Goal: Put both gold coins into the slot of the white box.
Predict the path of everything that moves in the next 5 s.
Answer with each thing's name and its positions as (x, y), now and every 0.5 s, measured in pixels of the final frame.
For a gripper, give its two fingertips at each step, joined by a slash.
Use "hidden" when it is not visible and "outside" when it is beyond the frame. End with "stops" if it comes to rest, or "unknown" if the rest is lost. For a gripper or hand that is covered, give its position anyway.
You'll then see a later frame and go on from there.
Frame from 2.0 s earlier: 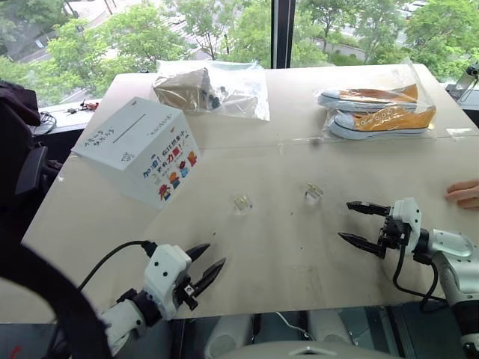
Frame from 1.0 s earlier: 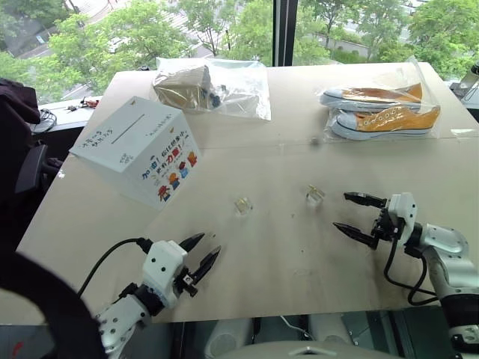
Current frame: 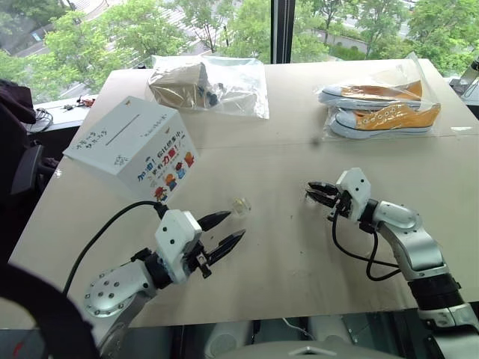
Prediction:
gold coin: (314, 190) (299, 170) (274, 140) (267, 144) (266, 145) (225, 126) (141, 112) (105, 130) (100, 129) hidden hidden
gold coin: (240, 203) hidden hidden hidden hidden hidden (234, 206) (231, 207) (228, 207) stops
left gripper: (231, 212)/(245, 230) (240, 180)/(257, 191) (255, 136)/(259, 138) (263, 143)/(266, 145) (263, 142)/(266, 145) (223, 123)/(226, 126) (140, 109)/(143, 112) (105, 128)/(107, 130) (100, 127)/(103, 129) (111, 114)/(129, 124) (168, 209)/(180, 230)
right gripper: (308, 184)/(306, 191) (299, 164)/(296, 168) (277, 130)/(275, 134) (269, 134)/(267, 138) (267, 135)/(264, 138) (273, 129)/(267, 139) (274, 117)/(262, 143) (259, 114)/(247, 149) (257, 119)/(245, 155) (257, 148)/(247, 181) (229, 186)/(221, 215)

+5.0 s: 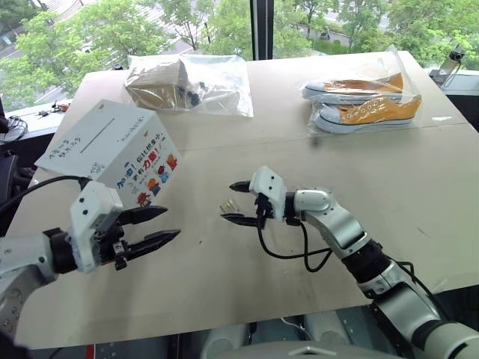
gold coin: (228, 206) (229, 205) (218, 182) (217, 137) (214, 133) (211, 129) (141, 103) (97, 128) (88, 134) stops
left gripper: (168, 209)/(180, 230) (159, 211)/(177, 228) (168, 188)/(186, 201) (186, 131)/(198, 135) (195, 130)/(202, 134) (203, 129)/(206, 133) (137, 102)/(139, 105) (98, 130)/(100, 132) (91, 136)/(93, 139) stops
right gripper: (229, 186)/(221, 215) (226, 197)/(225, 204) (217, 178)/(215, 182) (219, 132)/(217, 136) (219, 132)/(211, 135) (219, 132)/(204, 135) (219, 118)/(204, 148) (214, 110)/(201, 150) stops

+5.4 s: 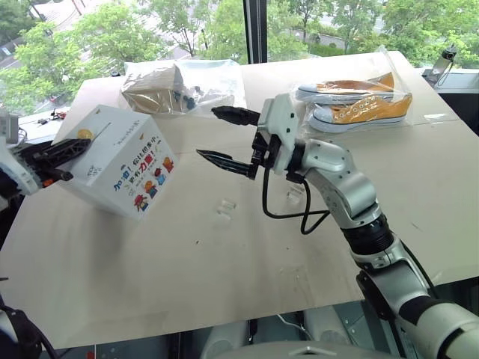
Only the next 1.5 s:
left gripper: (88, 139)/(91, 141) (90, 139)/(93, 141) (86, 139)/(101, 143) (98, 132)/(119, 138)

